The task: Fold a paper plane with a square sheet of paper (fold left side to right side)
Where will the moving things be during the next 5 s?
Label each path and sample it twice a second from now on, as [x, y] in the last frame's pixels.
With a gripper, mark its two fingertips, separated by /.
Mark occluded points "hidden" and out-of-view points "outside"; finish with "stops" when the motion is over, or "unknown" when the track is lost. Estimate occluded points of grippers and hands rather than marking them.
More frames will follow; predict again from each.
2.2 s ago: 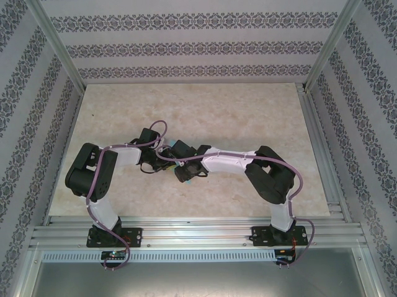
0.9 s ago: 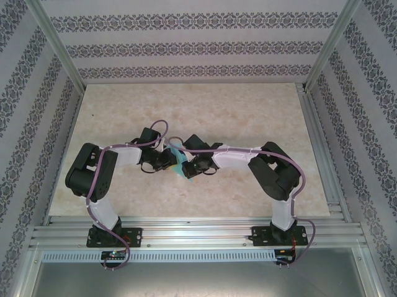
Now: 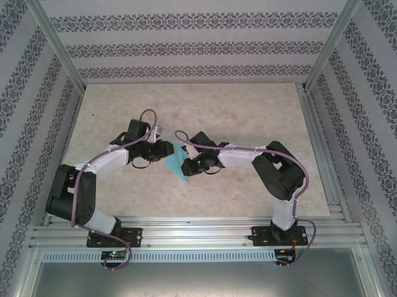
robot's left gripper: [171, 155]/[175, 152] [174, 162]/[178, 159] stops
robot's right gripper: [183, 173]/[184, 173] [182, 173]/[183, 173] [181, 173]/[184, 173] [183, 165]/[188, 164] [179, 167]/[185, 167] [181, 171]/[184, 170] [182, 171]/[182, 171] [183, 166]/[187, 166] [184, 160]/[184, 160] [183, 159]/[183, 159] [183, 159]/[187, 159]

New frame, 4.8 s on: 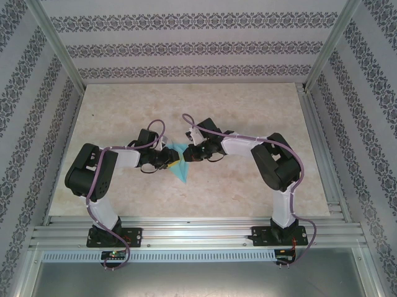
robot's left gripper: [177, 162]/[180, 160] [177, 162]/[180, 160] [177, 162]/[180, 160] [177, 162]/[180, 160] [177, 162]/[180, 160] [177, 162]/[180, 160] [177, 162]/[180, 160] [169, 161]/[173, 158] [173, 161]/[178, 157] [176, 162]/[182, 158] [177, 162]/[181, 158]
robot's right gripper: [183, 160]/[184, 160] [179, 167]/[185, 166] [180, 173]/[186, 171] [181, 174]/[182, 174] [180, 172]/[182, 172] [182, 171]/[184, 170] [182, 172]/[183, 172] [182, 172]/[183, 172] [181, 172]/[183, 172] [180, 172]/[183, 172] [183, 166]/[187, 166]

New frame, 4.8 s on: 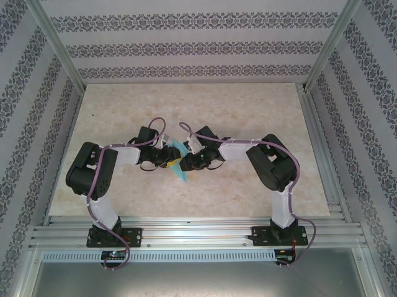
robot's left gripper: [177, 162]/[181, 158] [177, 162]/[181, 158] [177, 162]/[182, 158] [177, 162]/[182, 158] [177, 161]/[182, 158] [177, 161]/[182, 158] [177, 161]/[182, 157] [177, 161]/[182, 157] [177, 161]/[182, 157] [175, 156]/[179, 154] [186, 159]/[187, 158]
robot's right gripper: [180, 170]/[185, 170] [181, 166]/[186, 166] [178, 169]/[183, 169] [184, 158]/[189, 158] [182, 156]/[185, 156] [184, 155]/[184, 155] [186, 157]/[186, 157] stops

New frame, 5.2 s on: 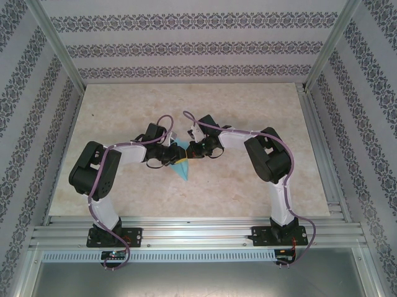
robot's left gripper: [186, 159]/[187, 158] [186, 158]/[187, 158] [183, 161]/[183, 160] [183, 162]/[184, 161] [184, 162]/[184, 162] [184, 162]/[184, 162] [184, 162]/[184, 162] [184, 162]/[184, 162] [184, 162]/[184, 162] [183, 157]/[185, 156] [179, 150]/[180, 149]
robot's right gripper: [187, 158]/[187, 158] [187, 158]/[187, 158] [187, 158]/[187, 158] [187, 158]/[187, 158] [186, 158]/[187, 158] [189, 166]/[190, 166] [180, 176]/[182, 176] [183, 177]/[184, 177] stops

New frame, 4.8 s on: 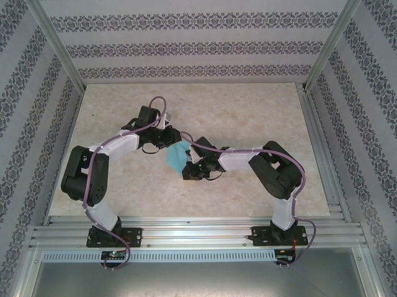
robot's left gripper: [180, 141]/[182, 140] [182, 163]/[182, 163] [187, 165]/[187, 165] [185, 160]/[185, 159] [185, 159]/[186, 159] [185, 159]/[186, 159] [185, 159]/[186, 159] [185, 159]/[186, 159] [185, 159]/[186, 159] [185, 159]/[186, 159] [184, 156]/[186, 155]
robot's right gripper: [184, 180]/[185, 180] [184, 180]/[185, 180] [184, 180]/[185, 180] [184, 180]/[185, 180] [186, 178]/[187, 178] [182, 168]/[183, 168] [183, 172]/[185, 172] [184, 174]/[185, 174] [188, 183]/[190, 183] [182, 178]/[184, 178] [184, 179]/[185, 179]

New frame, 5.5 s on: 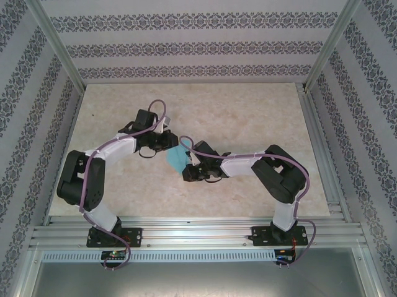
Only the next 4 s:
light blue folded paper: [179, 156] [180, 156] [180, 156] [180, 155] [181, 154] [181, 153] [181, 149] stops
robot's left gripper: [178, 144]/[179, 143] [186, 161]/[186, 161] [187, 164]/[187, 164] [185, 158]/[186, 158] [183, 151]/[184, 151] [183, 148]/[185, 148] [181, 144]/[183, 143] stops
robot's right gripper: [184, 179]/[185, 179] [184, 179]/[185, 179] [184, 179]/[185, 179] [184, 179]/[185, 179] [183, 178]/[185, 178] [182, 176]/[184, 176] [186, 167]/[188, 167] [179, 161]/[180, 160] [182, 166]/[183, 166]

